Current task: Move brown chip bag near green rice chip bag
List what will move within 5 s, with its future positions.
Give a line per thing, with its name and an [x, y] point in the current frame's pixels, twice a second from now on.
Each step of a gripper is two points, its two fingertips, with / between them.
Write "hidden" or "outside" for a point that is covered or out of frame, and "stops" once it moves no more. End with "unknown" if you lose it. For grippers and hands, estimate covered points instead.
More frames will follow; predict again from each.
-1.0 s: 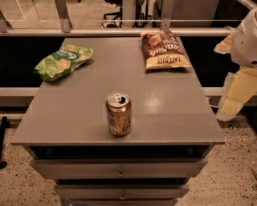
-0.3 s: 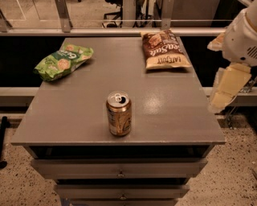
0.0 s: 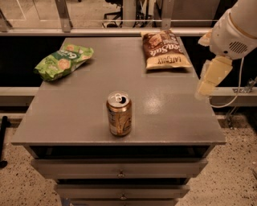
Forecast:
brown chip bag: [164, 51] [164, 51] [164, 51] [163, 51] [163, 51] [163, 49] [165, 48] [163, 48] [153, 47] [137, 44] [124, 45]
robot gripper: [199, 97]/[199, 42] [185, 83]/[193, 38] [175, 75]/[186, 38] [167, 70]/[178, 40] [158, 66]/[169, 43] [163, 57]/[168, 47] [166, 48]/[168, 45] [163, 48]/[165, 44] [153, 45]/[155, 42] [137, 39]/[139, 35] [126, 39]/[128, 36]

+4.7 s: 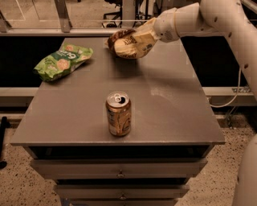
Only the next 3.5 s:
brown chip bag: [131, 43] [120, 47] [114, 50] [111, 54] [108, 55] [106, 58] stops
robot gripper: [132, 36]/[134, 33] [122, 40]/[125, 37] [115, 45]/[117, 41] [110, 50]/[112, 46] [106, 54]/[109, 49] [103, 66]/[109, 43] [108, 74]/[112, 33] [135, 59]/[147, 18]

